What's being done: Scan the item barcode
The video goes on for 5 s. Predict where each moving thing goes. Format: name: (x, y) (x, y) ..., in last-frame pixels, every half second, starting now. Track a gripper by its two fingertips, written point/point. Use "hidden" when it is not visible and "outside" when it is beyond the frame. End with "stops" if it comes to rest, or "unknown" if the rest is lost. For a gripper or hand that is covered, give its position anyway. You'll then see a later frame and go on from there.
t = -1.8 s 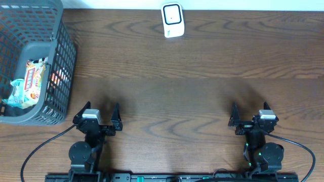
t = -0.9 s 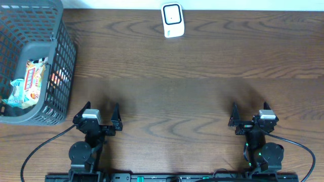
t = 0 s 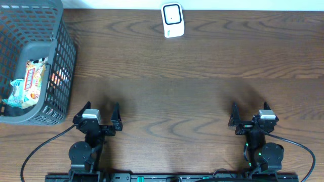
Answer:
left gripper: (89, 102)/(117, 103) (89, 102)/(117, 103) (89, 102)/(117, 103) (89, 102)/(117, 103) (92, 99)/(119, 106) (95, 96)/(122, 109) (74, 74)/(114, 90) (18, 21)/(91, 35) outside outside (22, 71)/(42, 68)

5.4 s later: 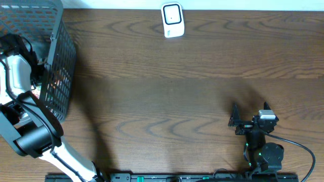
white and yellow snack bag: (33, 82) (23, 71) (13, 57) (46, 37) (124, 48) (166, 72) (172, 76) stops
left gripper: (23, 81)/(42, 79) (13, 70)/(28, 68) (4, 57)/(17, 56) (36, 40)/(48, 42) (118, 50)/(128, 53) (156, 69)/(165, 68) (109, 32)/(133, 42) (35, 50)/(51, 53) (4, 72)/(17, 70) (13, 85)/(32, 82) (14, 88)/(32, 86)

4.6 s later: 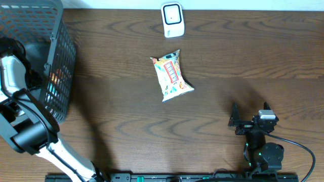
teal wipes packet: hidden hidden hidden (16, 87) (52, 45) (111, 30) (147, 67) (147, 73) stops
left gripper: (14, 87)/(35, 85) (15, 89)/(31, 87) (15, 90)/(26, 89) (12, 84)/(21, 82) (47, 46)/(57, 47) (105, 31)/(115, 36) (145, 66)/(153, 68) (143, 71)/(153, 74) (71, 64)/(81, 63) (0, 57)/(8, 53) (29, 72)/(47, 66)

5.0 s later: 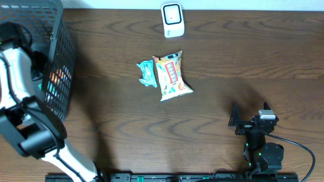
small orange tissue pack: (58, 76) (58, 81) (58, 81) (57, 79) (55, 81) (43, 88) (35, 87) (34, 83) (32, 84) (31, 84) hidden
small teal tissue pack: (49, 90) hidden hidden hidden hidden (26, 107) hidden hidden hidden (26, 107) hidden
left gripper: (29, 72)/(47, 66) (40, 76)/(54, 72) (45, 77)/(56, 74) (40, 71)/(53, 69) (39, 73)/(53, 71) (32, 83)/(45, 81) (24, 84)/(39, 79) (22, 83)/(41, 73) (24, 86)/(40, 79) (27, 87)/(36, 81) (25, 81)/(34, 75)

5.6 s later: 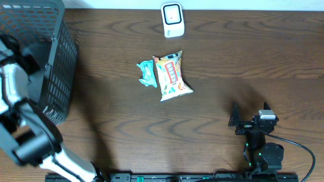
small orange tissue pack: hidden (11, 18) (110, 34) (129, 66) (132, 73) stops
left gripper: (21, 71)/(31, 66) (7, 24)/(20, 24) (105, 34)/(115, 40) (125, 66)/(137, 68) (127, 72)/(142, 75) (84, 27)/(106, 32) (35, 52)/(56, 50) (18, 81)/(36, 76) (21, 99)/(36, 94) (20, 100)/(29, 96) (7, 72)/(15, 68)

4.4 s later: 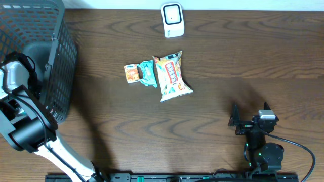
small teal tissue pack: (26, 107) hidden hidden hidden (141, 86) (140, 91) (140, 94) stops
left gripper: (22, 106)/(32, 101) (10, 78)/(18, 74) (10, 44)/(21, 44) (89, 54)/(99, 55) (131, 73)/(141, 76) (135, 87)/(148, 89) (132, 85)/(149, 87) (89, 43)/(108, 50) (0, 55)/(21, 53) (10, 78)/(30, 74) (18, 98)/(36, 94)

